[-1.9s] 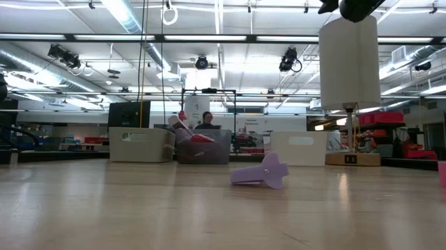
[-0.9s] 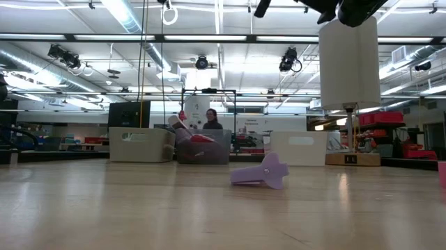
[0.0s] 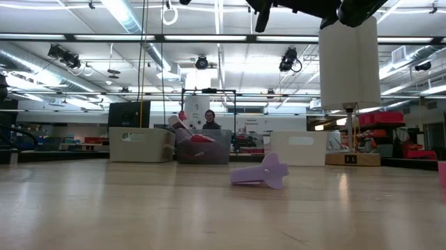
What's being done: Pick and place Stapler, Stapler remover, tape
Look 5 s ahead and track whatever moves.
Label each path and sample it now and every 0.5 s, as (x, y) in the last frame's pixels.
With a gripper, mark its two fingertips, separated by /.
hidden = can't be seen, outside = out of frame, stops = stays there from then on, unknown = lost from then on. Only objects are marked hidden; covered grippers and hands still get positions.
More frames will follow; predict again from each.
robot's right gripper: outside outside outside outside outside outside outside (244, 69)/(244, 69) (284, 111)/(284, 111) (294, 119)/(298, 119) (283, 88)/(291, 91)

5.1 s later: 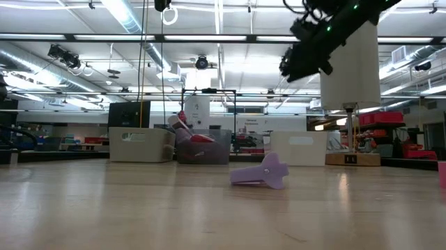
purple stapler: (261, 172) (261, 172) (261, 172) (261, 172) (261, 172) (259, 173) (259, 173) (260, 172) (261, 172) (257, 156) (252, 122)
robot's right gripper: (283, 77)/(289, 82) (287, 40)/(286, 49) (283, 43)/(279, 54) (268, 88)/(262, 100) (275, 138)/(269, 146) (265, 160)/(260, 166) (274, 161)/(269, 168) (279, 164)/(275, 171) (278, 167)/(277, 167) (274, 159)/(274, 159) (268, 119)/(268, 119)

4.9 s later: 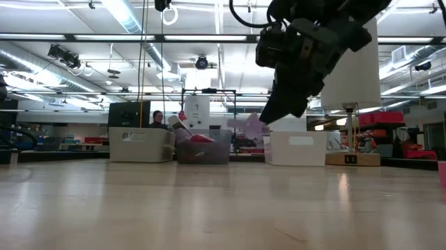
purple stapler: (249, 126) (266, 102) (283, 113) (289, 116) hidden hidden hidden hidden hidden hidden hidden
robot's right gripper: (264, 123)/(264, 123) (277, 98)/(277, 98) (291, 108)/(291, 108) (297, 110)/(297, 110) (298, 128)/(298, 128) (296, 129)/(300, 129) (290, 97)/(298, 99) (303, 64)/(303, 72) (356, 57)/(347, 70) (425, 58)/(402, 75) outside/(425, 118)

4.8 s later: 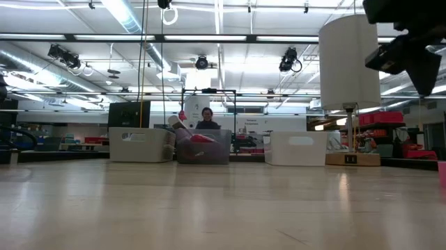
pink tape roll: (443, 174) (443, 174) (442, 174) (441, 174) (441, 174) (442, 174) (429, 152) (351, 95) (281, 46) (253, 17) (247, 4)
robot's right gripper: outside/(424, 94) outside/(424, 141) outside outside outside/(444, 170) outside outside/(442, 169) (335, 105)/(332, 108) (275, 47)/(278, 49) (261, 11)/(266, 13) (259, 1)/(263, 2)

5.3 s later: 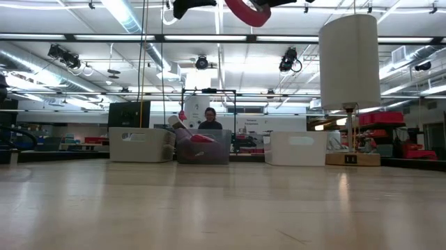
pink tape roll: (247, 5) (248, 7) (249, 8) (249, 8) (249, 8) (247, 8) (247, 8) (247, 8) (212, 32) (178, 55) (156, 72)
robot's left gripper: (215, 3)/outside (224, 4)/outside (226, 9)/outside (230, 10)/outside (233, 6)/outside (233, 4)/outside (233, 4)/outside (232, 4)/outside (202, 12)/(206, 7) (169, 47)/(174, 45) (144, 62)/(147, 61)
robot's right gripper: (259, 3)/(264, 4) (261, 6)/(266, 7) (261, 7)/(266, 8) (261, 6)/(266, 8) (260, 6)/(264, 7) (259, 6)/(264, 7) (258, 6)/(264, 7) outside outside outside outside

